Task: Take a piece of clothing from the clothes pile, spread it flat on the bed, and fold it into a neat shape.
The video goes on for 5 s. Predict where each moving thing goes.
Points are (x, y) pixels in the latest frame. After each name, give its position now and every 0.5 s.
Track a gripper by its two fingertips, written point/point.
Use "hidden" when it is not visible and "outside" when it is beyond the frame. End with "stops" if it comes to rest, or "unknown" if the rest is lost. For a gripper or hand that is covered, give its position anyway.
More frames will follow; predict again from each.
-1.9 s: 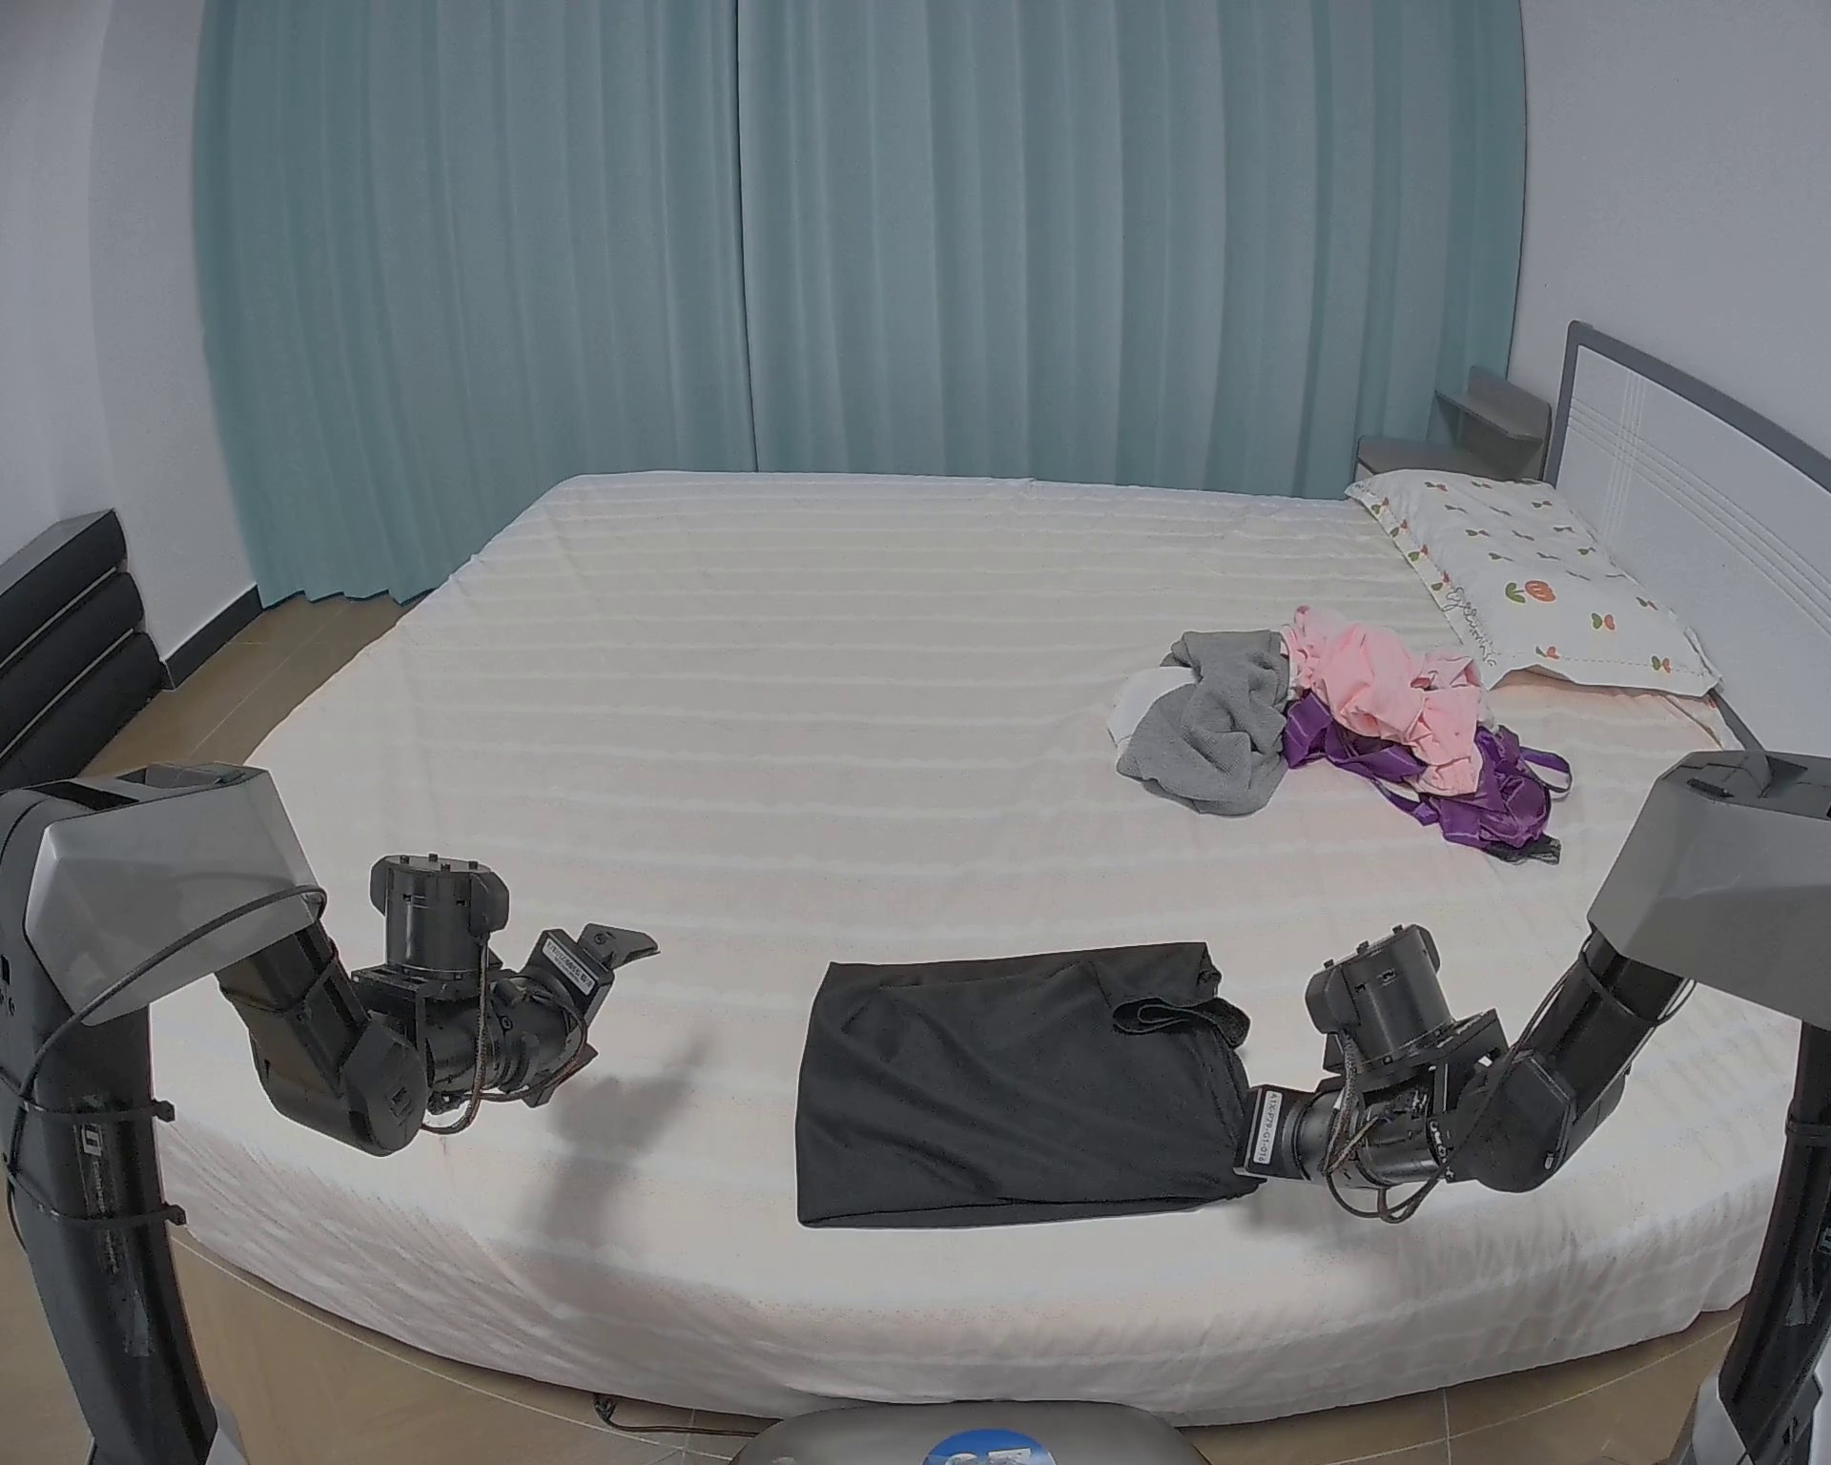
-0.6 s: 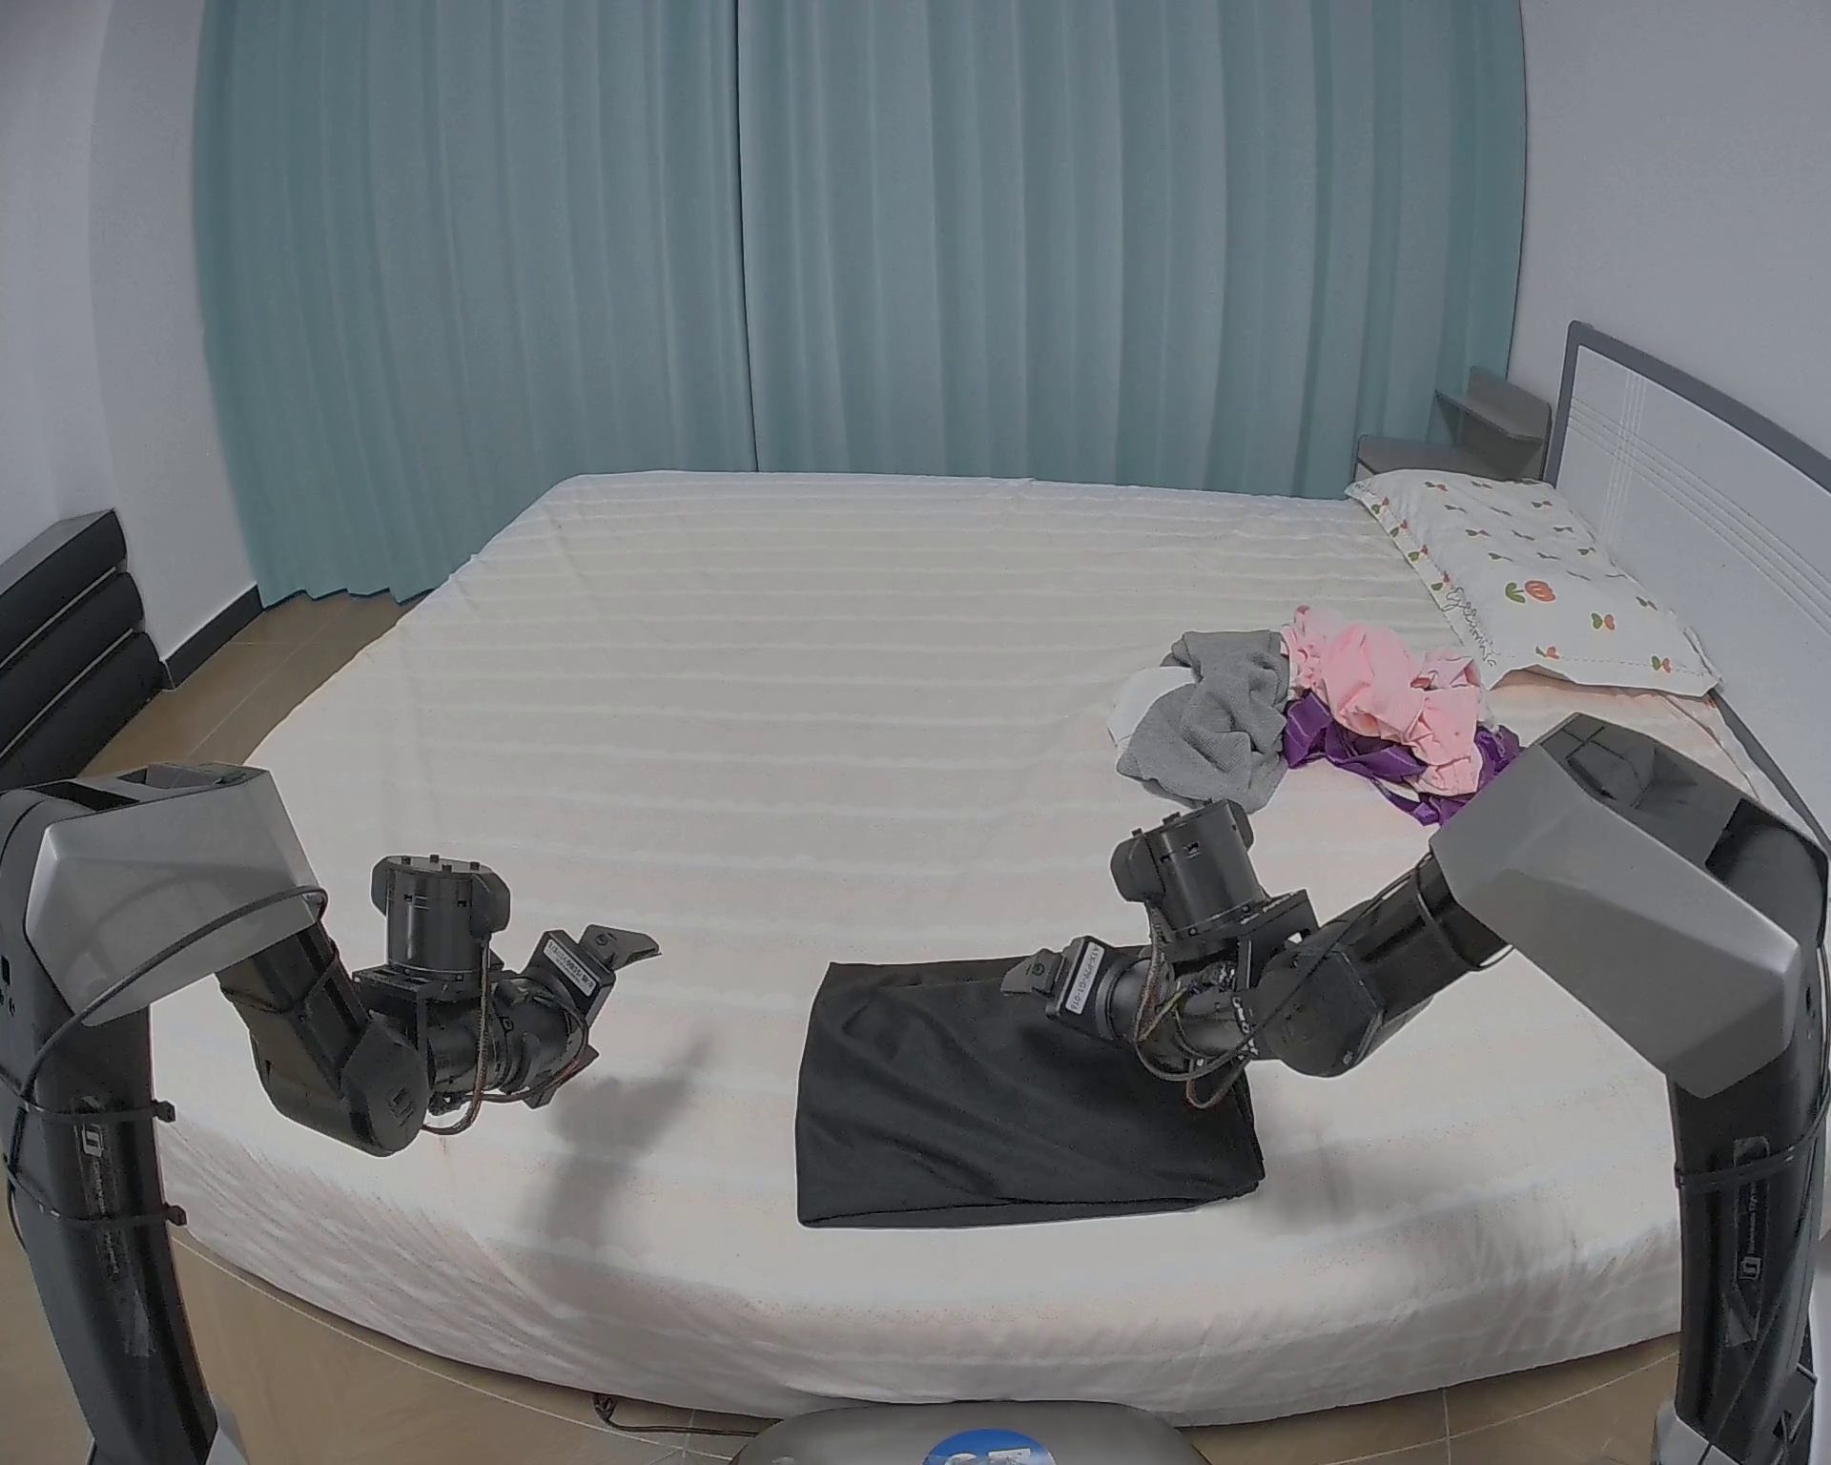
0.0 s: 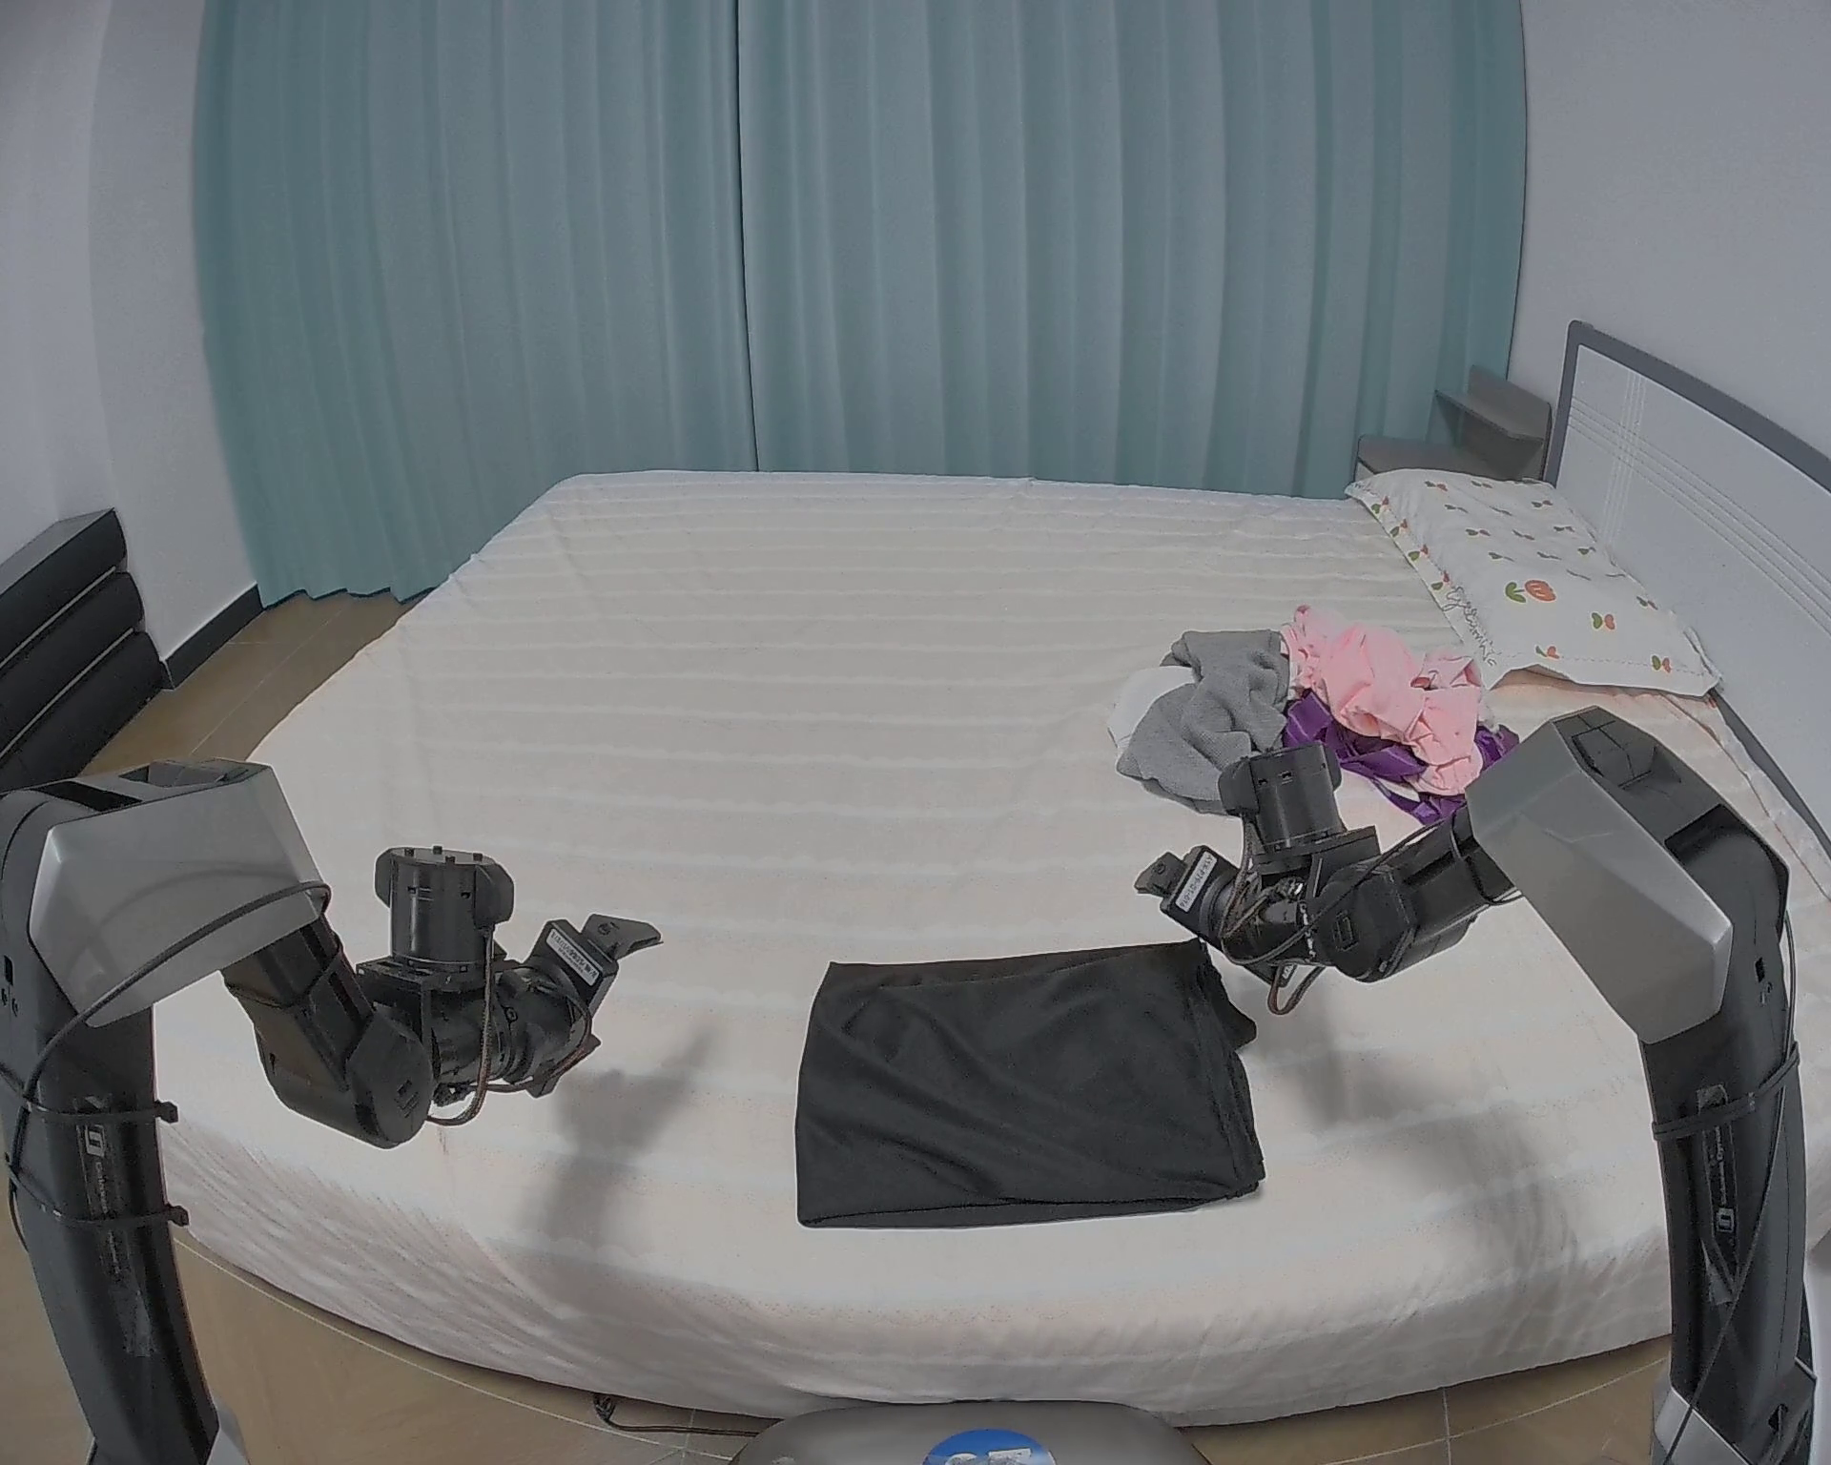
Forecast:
robot's left gripper: (596, 1033)/(654, 933) (672, 980)/(744, 885) (754, 996)/(843, 922) (816, 994)/(855, 965) (796, 965)/(801, 961) (786, 978)/(806, 963) (730, 1009)/(815, 928) (695, 1038)/(769, 942) stops
robot's right gripper: (1151, 887)/(1244, 951) (1138, 907)/(1222, 965) (1191, 946)/(1196, 949) (1199, 942)/(1203, 946) (1195, 940)/(1199, 944) (1172, 939)/(1204, 963) (1168, 947)/(1254, 1014) (1170, 1051)/(1259, 1099) (1227, 1122)/(1233, 1124) (1248, 1129)/(1260, 1133) (1185, 1003)/(1272, 1049)

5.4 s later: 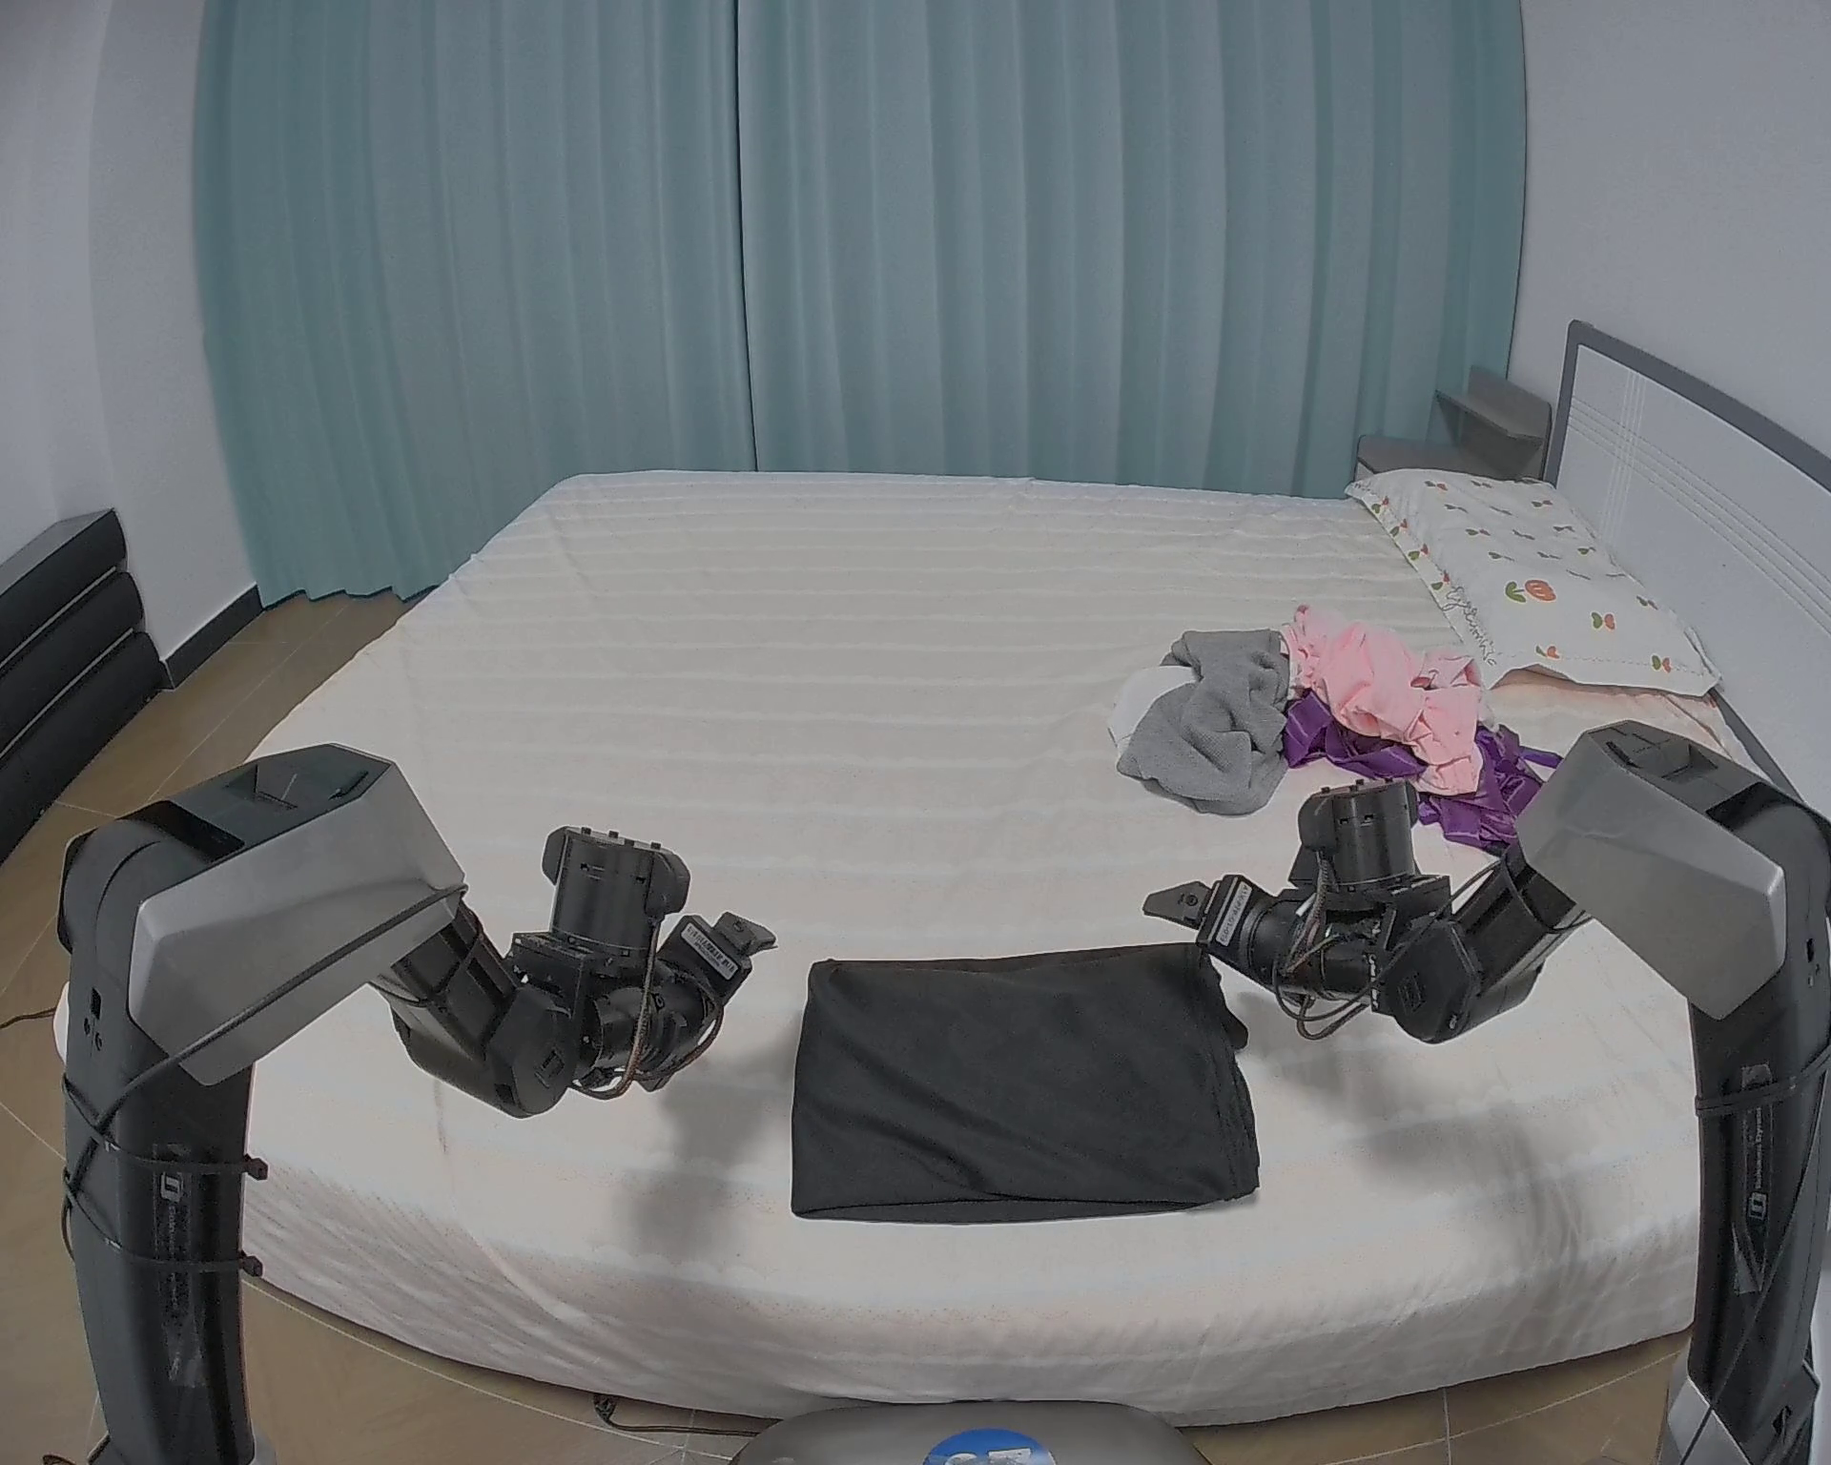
black folded pants: (1021, 1087) (1021, 1087) (1024, 1085) (1024, 1084) (1024, 1084) (1001, 1087) (977, 1096) stops
robot's left gripper: (691, 1035)/(765, 938) (690, 1034)/(764, 937) (690, 1035)/(765, 939) (690, 1041)/(766, 945) (688, 1060)/(768, 968) (704, 1078)/(788, 986) (702, 1068)/(802, 1000) (737, 1079)/(843, 1026) (762, 1074)/(815, 1049) (784, 1054)/(791, 1050) (779, 1059)/(785, 1055)
robot's right gripper: (1153, 908)/(1241, 963) (1161, 931)/(1184, 945) (1209, 932)/(1214, 935) (1174, 902)/(1255, 961) (1238, 939)/(1306, 1028) (1281, 955)/(1332, 1056) (1269, 973)/(1320, 1071) (1262, 986)/(1315, 1083) stops

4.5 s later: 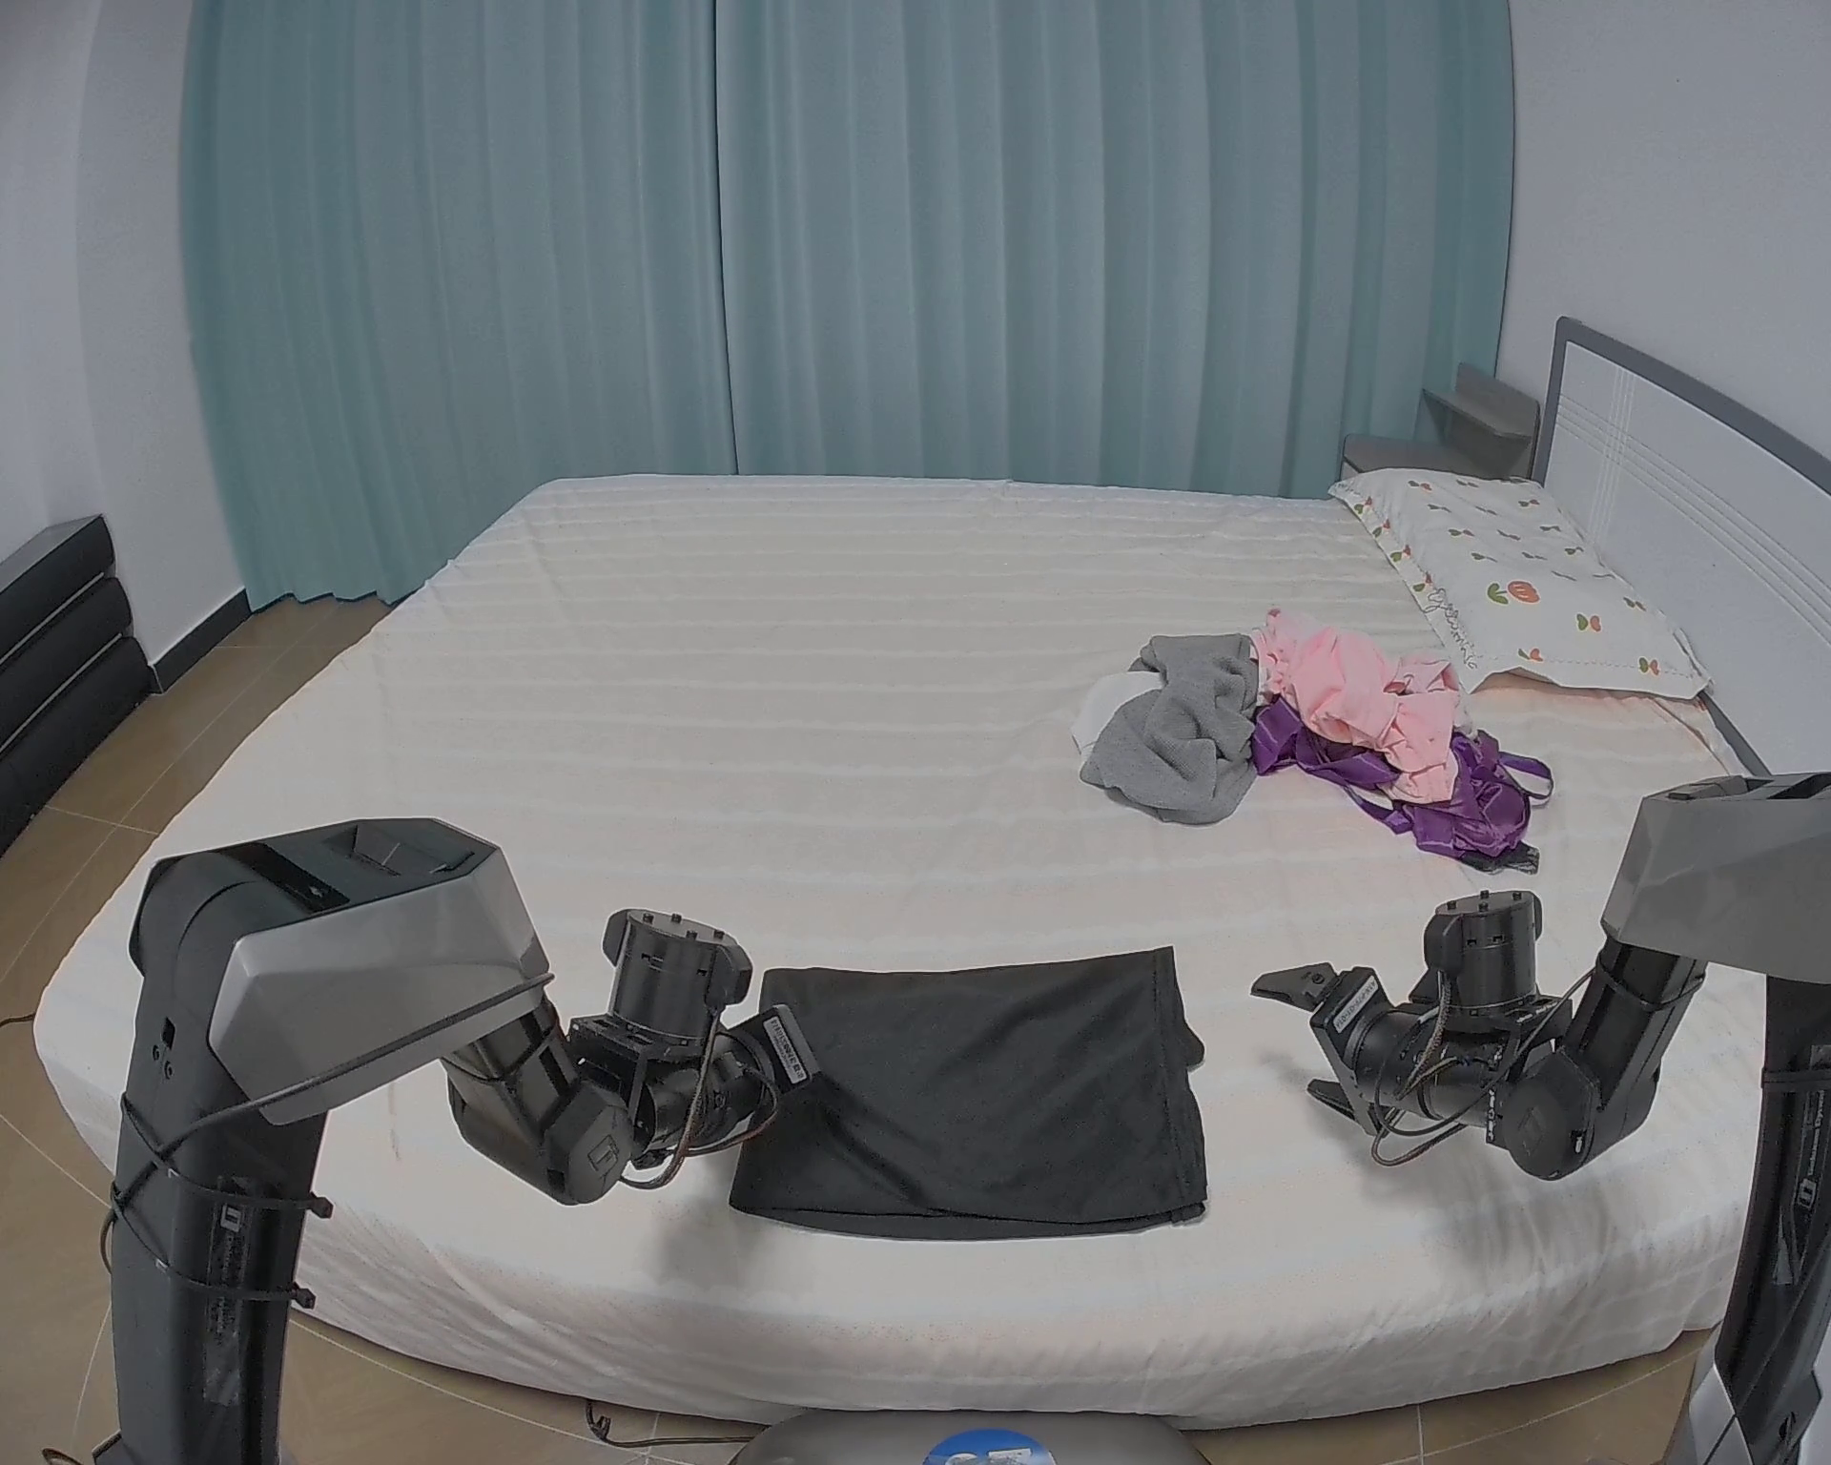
robot's left gripper: (784, 1054)/(791, 1050) (779, 1059)/(785, 1055) (769, 1058)/(775, 1054) (751, 1051)/(757, 1047) (734, 1048)/(740, 1043) (733, 1049)/(739, 1044) (726, 1067)/(754, 1049) (676, 1065)/(754, 974) (586, 955)/(650, 840) (365, 832)/(424, 692) (67, 869)/(108, 773)
robot's right gripper: (1260, 989)/(1314, 1085) (1260, 991)/(1314, 1086) (1260, 990)/(1314, 1085) (1261, 990)/(1314, 1085) (1261, 989)/(1314, 1085) (1260, 990)/(1313, 1085) (1260, 990)/(1313, 1085) (1271, 981)/(1321, 1079) (1357, 872)/(1403, 982) (1583, 829)/(1636, 895) (1713, 1091)/(1780, 1068)

